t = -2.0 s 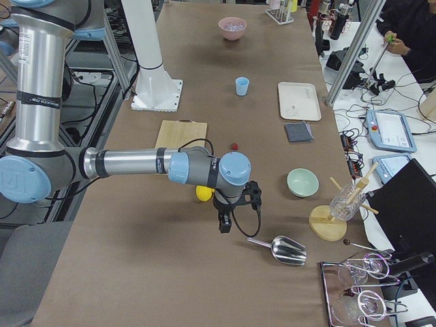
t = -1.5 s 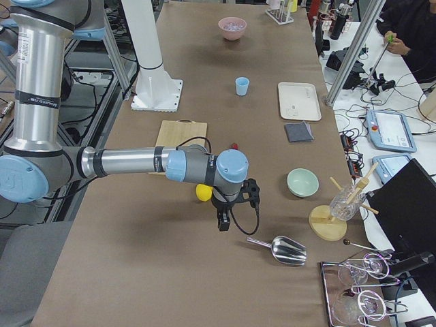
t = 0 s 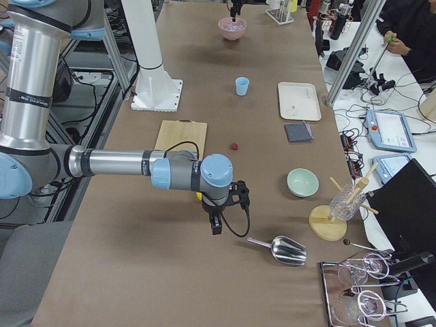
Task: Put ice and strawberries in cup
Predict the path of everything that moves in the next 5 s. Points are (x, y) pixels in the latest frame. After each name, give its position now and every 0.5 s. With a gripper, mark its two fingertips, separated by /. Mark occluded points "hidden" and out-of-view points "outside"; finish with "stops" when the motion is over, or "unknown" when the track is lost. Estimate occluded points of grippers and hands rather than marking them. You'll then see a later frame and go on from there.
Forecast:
clear ice cube: (231, 27) (231, 27) (231, 27) (231, 27) (231, 27) (233, 25) (237, 27) (240, 41) (242, 53) (241, 63) (241, 74)
robot's left gripper: (236, 18)/(232, 24) (232, 23)/(228, 29) (230, 25)/(227, 30) (230, 27)/(228, 30) (230, 28)/(229, 29) (231, 26)/(230, 27) (237, 23)/(236, 24) (244, 33)/(243, 35) (239, 56)/(239, 58) (237, 71)/(237, 73) (240, 78)/(240, 80)
robot's right gripper: (211, 206)/(215, 230) (209, 209)/(213, 232) (209, 209)/(213, 232) (208, 208)/(213, 232) (208, 209)/(212, 232) (209, 207)/(213, 230) (213, 203)/(218, 227) (216, 200)/(222, 223) (217, 199)/(222, 222) (215, 198)/(221, 221) (213, 198)/(219, 221)

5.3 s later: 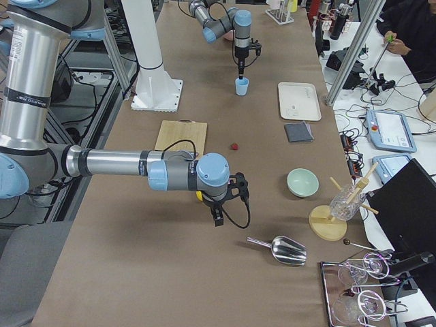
robot's left gripper: (240, 78)/(240, 80) (243, 58)/(243, 64) (244, 41)/(244, 48) (241, 27)/(241, 33) (233, 24)/(234, 29) (229, 22)/(229, 27) (229, 23)/(230, 27) (228, 28)/(228, 31) (227, 31)/(227, 33) stops

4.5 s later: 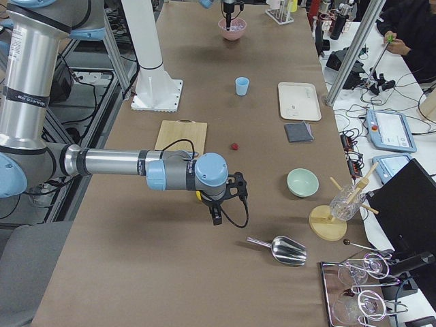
clear ice cube: (228, 29) (228, 29) (228, 29) (228, 29) (238, 27) (248, 28) (248, 50) (246, 64) (246, 71) (246, 78) hidden
robot's left gripper: (226, 32)/(226, 34) (226, 32)/(226, 35) (225, 33)/(225, 34) (225, 31)/(225, 32) (230, 26)/(230, 27) (246, 28)/(246, 29) (248, 50)/(248, 51) (246, 67)/(246, 68) (243, 76)/(244, 78) (245, 73)/(246, 78) (250, 56)/(250, 62)
robot's right gripper: (211, 196)/(216, 219) (210, 194)/(214, 217) (208, 190)/(213, 214) (206, 189)/(211, 212) (205, 189)/(210, 212) (207, 188)/(211, 211) (217, 181)/(222, 203) (231, 164)/(236, 186) (233, 159)/(238, 179) stops

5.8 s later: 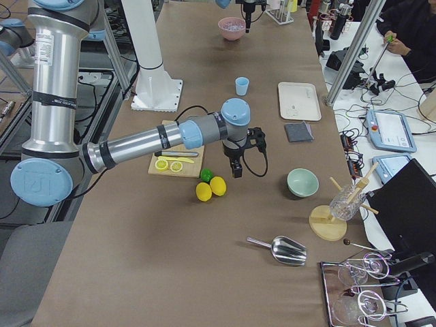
robot's left gripper: (245, 30)/(245, 35) (237, 18)/(239, 23) (232, 17)/(236, 21) (229, 23)/(234, 26) (226, 25)/(232, 29) (222, 25)/(228, 28) (220, 27)/(225, 31) stops
robot's right gripper: (230, 156)/(235, 176) (230, 155)/(235, 175) (230, 154)/(235, 174) (230, 154)/(234, 174) (228, 154)/(232, 173) (226, 154)/(230, 174) (225, 153)/(228, 173) (223, 154)/(227, 174) stops

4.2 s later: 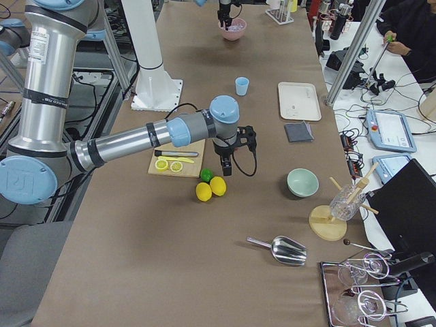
clear ice cube: (225, 29) (225, 29) hidden hidden hidden hidden hidden hidden (243, 39) (247, 51) hidden
robot's left gripper: (220, 29)/(224, 33) (220, 30)/(224, 33) (220, 30)/(224, 33) (220, 31)/(224, 34) (221, 32)/(224, 34) (222, 32)/(224, 34) (223, 30)/(225, 31) (229, 27)/(230, 28) (243, 39)/(244, 40) (246, 57)/(247, 58) (246, 73)/(247, 75)
robot's right gripper: (223, 154)/(226, 174) (222, 154)/(225, 174) (221, 154)/(224, 175) (220, 155)/(223, 175) (219, 155)/(222, 175) (218, 156)/(221, 176) (218, 156)/(221, 176) (218, 156)/(221, 177) (221, 153)/(225, 173) (230, 142)/(235, 160) (235, 129)/(238, 147)

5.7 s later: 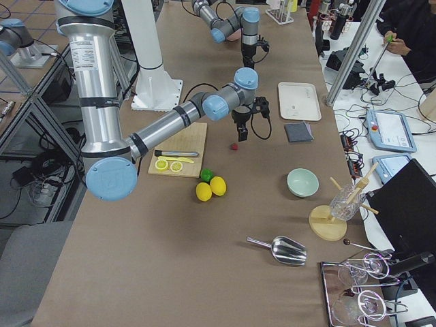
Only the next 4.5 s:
red strawberry: (234, 146) (234, 146) (234, 146) hidden hidden hidden (238, 140) (241, 116) hidden hidden
robot's left gripper: (245, 75)/(248, 80) (252, 62)/(255, 68) (254, 58)/(258, 64) (255, 57)/(258, 64) (255, 57)/(258, 64) (255, 57)/(258, 64) (256, 55)/(260, 61) (260, 40)/(261, 46) (261, 28)/(261, 34) (262, 23)/(261, 30)
robot's right gripper: (236, 125)/(240, 141) (232, 131)/(237, 145) (235, 139)/(239, 152) (234, 141)/(237, 154) (232, 142)/(235, 153) (232, 143)/(234, 152) (234, 141)/(235, 146) (241, 114)/(242, 119) (239, 85)/(240, 90) (239, 75)/(239, 79)

